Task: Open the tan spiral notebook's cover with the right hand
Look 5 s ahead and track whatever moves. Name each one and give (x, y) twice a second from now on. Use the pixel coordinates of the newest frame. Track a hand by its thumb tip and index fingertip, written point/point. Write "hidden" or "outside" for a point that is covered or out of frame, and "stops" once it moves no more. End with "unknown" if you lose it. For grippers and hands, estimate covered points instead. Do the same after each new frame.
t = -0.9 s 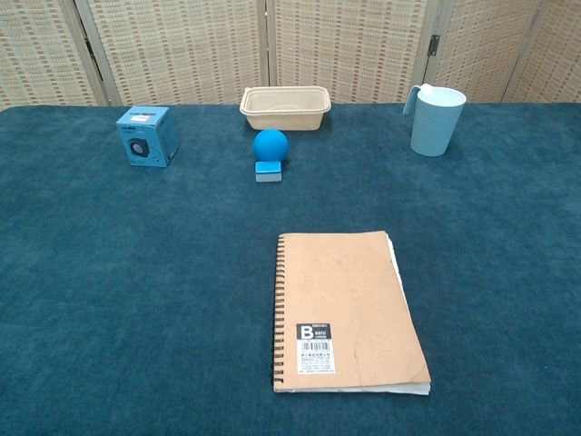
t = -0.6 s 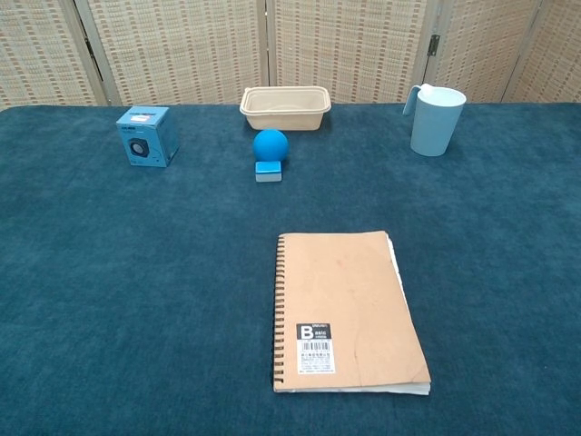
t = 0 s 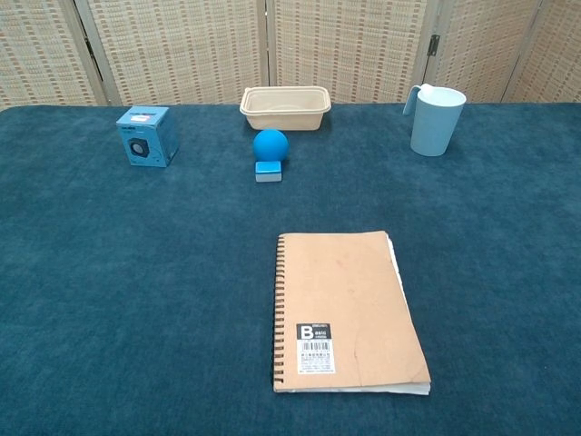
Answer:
tan spiral notebook: (344, 312) (344, 312) (344, 312) (344, 312) (339, 311) (327, 308) (287, 297) (258, 294) (225, 291) (205, 294) (205, 294)
right robot hand: outside (545, 316)/(484, 225) (467, 320)/(413, 228) (433, 319)/(387, 230) (406, 320)/(364, 235) (394, 311)/(356, 225) (334, 286)/(300, 197) (245, 265)/(208, 180) (176, 251)/(134, 166) (158, 245)/(112, 156) (245, 233)/(194, 141)

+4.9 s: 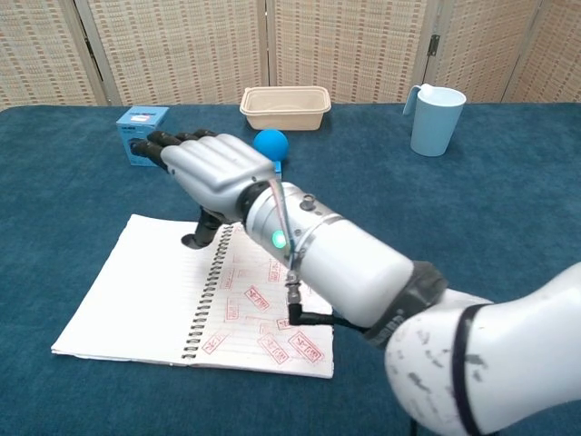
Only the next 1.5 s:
right robot hand: (183, 240)/(132, 149) (491, 208)/(444, 110) outside outside

